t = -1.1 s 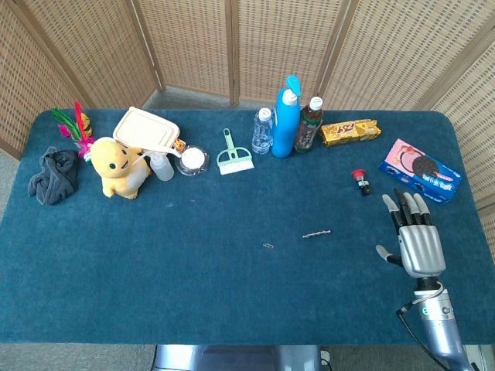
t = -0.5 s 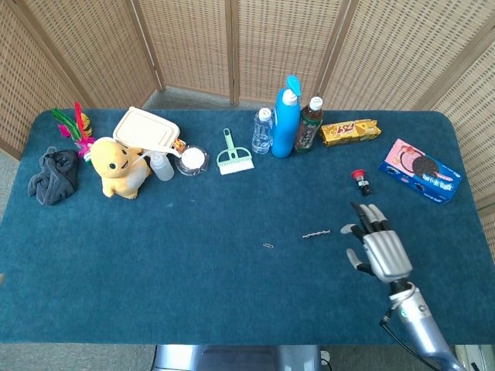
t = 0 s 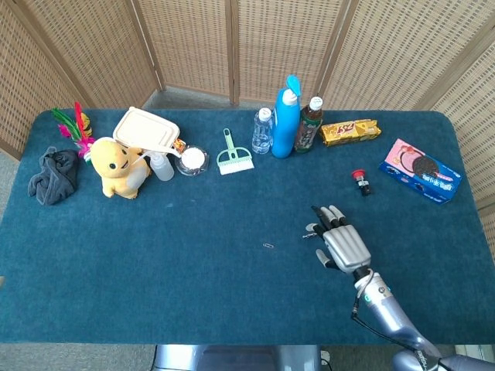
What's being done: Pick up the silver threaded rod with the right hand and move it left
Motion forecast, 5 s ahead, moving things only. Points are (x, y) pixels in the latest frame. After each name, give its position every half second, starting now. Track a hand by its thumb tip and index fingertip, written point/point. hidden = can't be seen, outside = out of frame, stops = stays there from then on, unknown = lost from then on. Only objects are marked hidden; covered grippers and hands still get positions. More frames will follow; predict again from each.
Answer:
right robot hand: (317, 250)/(306, 229) (311, 248)/(300, 227) (306, 246)/(297, 230) (303, 246)/(294, 232) (301, 249)/(291, 230) (300, 252)/(289, 230) (298, 248)/(292, 235) (298, 242)/(296, 235) (302, 237)/(299, 232) (306, 238)/(303, 233) (309, 238)/(306, 233)

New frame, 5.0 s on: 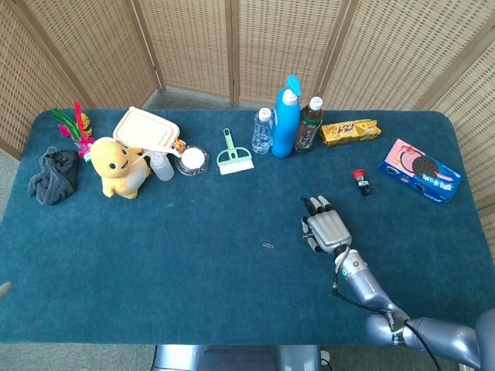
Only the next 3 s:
silver threaded rod: (316, 234) (317, 235) (316, 235) (308, 235) (287, 240) (261, 244) (247, 242)
right robot hand: (309, 238)/(306, 233) (310, 239)/(309, 236) (309, 239)/(307, 235) (301, 240)/(299, 236) (279, 245)/(278, 241) (254, 247)/(253, 242) (242, 243)/(241, 238)

